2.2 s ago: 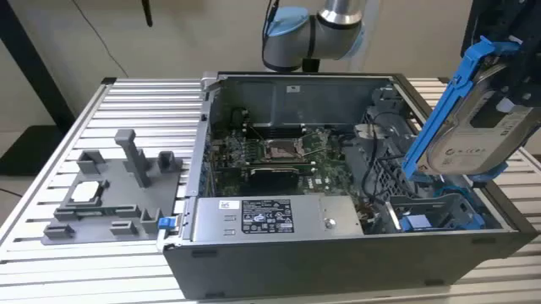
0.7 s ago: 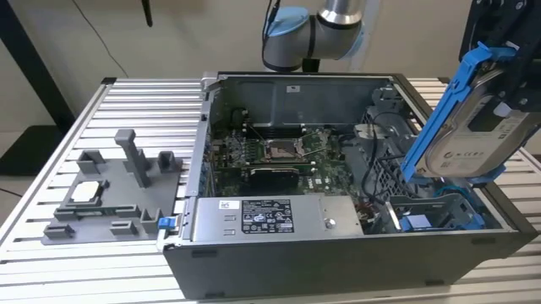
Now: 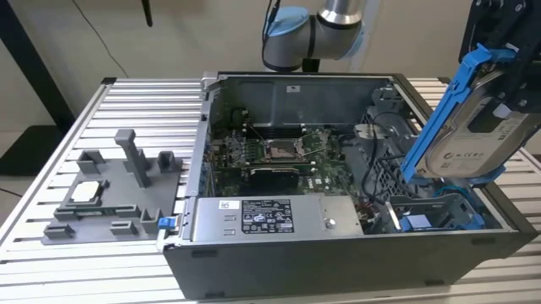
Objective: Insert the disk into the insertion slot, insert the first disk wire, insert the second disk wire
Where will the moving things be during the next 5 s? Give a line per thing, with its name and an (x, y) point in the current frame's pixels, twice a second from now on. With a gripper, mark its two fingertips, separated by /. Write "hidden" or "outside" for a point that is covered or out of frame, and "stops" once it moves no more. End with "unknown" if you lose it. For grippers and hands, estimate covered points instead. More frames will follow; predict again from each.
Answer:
hard disk in blue caddy: (486, 122) (485, 125) (485, 127) (484, 128) (483, 131) (481, 134) (479, 137) (477, 140) (475, 143) stops
gripper: (469, 122)/(469, 122) (470, 124)/(470, 124) (469, 128)/(469, 128) (469, 129)/(469, 129) (468, 130)/(468, 130) (467, 132)/(467, 132) (464, 137)/(464, 137) (462, 140)/(462, 140) (460, 143)/(460, 143) stops

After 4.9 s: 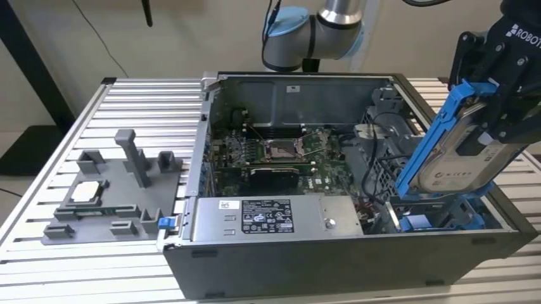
hard disk in blue caddy: (474, 144) (473, 145) (471, 148) (469, 151) (467, 153) (466, 155) (464, 157) (463, 159) stops
gripper: (458, 145)/(458, 145) (458, 146)/(458, 146) (456, 149)/(456, 149) (454, 152)/(454, 152) (452, 154)/(452, 154) (451, 156)/(451, 156) (450, 158)/(450, 158) (449, 160)/(449, 160) (447, 163)/(447, 163) (446, 166)/(446, 166) (446, 167)/(446, 167)

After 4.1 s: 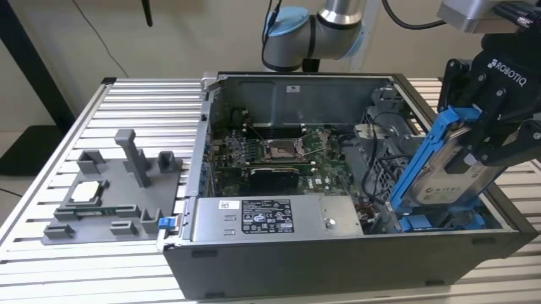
hard disk in blue caddy: (462, 161) (461, 161) (460, 161) (459, 161) (459, 162) (460, 164) (458, 168) (457, 172) (454, 176) (451, 180) (449, 183)
gripper: (447, 163)/(447, 163) (446, 167)/(446, 167) (446, 167)/(446, 167) (442, 162)/(442, 162) (446, 161)/(446, 161) (448, 163)/(448, 163) (446, 167)/(446, 167) (447, 170)/(447, 170) (443, 174)/(443, 174) (440, 179)/(440, 179) (438, 182)/(438, 182)

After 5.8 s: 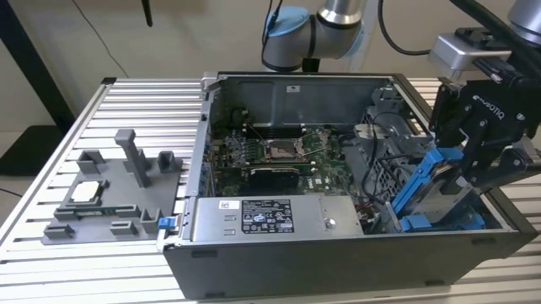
hard disk in blue caddy: (445, 193) (445, 193) (445, 193) (443, 191) (438, 196) (427, 214) (417, 231) stops
gripper: (427, 150)/(465, 202) (430, 145)/(469, 197) (426, 141)/(461, 193) (421, 137)/(452, 190) (420, 136)/(449, 190) (423, 133)/(454, 187) (426, 128)/(458, 182) (424, 125)/(454, 179) (421, 126)/(448, 180) (417, 127)/(442, 181) (420, 158)/(420, 158)

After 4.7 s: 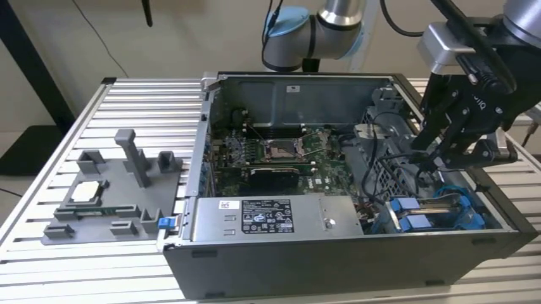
gripper: (415, 127)/(440, 181) (420, 158)/(420, 158) (418, 159)/(418, 159) (418, 158)/(418, 158) (418, 158)/(418, 158) (419, 159)/(419, 159) (420, 161)/(420, 161) (423, 164)/(423, 164) (426, 167)/(426, 167) stops

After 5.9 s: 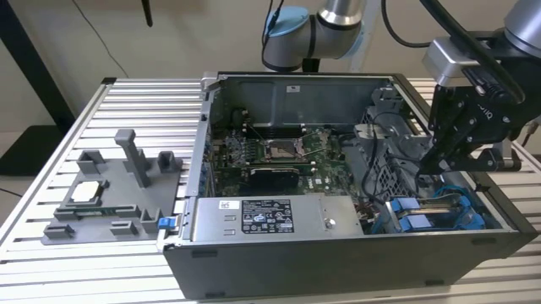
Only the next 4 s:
gripper: (430, 168)/(430, 168) (432, 169)/(432, 169) (436, 169)/(436, 169) (437, 169)/(437, 169) (437, 170)/(437, 170) (439, 172)/(439, 172) (442, 176)/(442, 176) stops

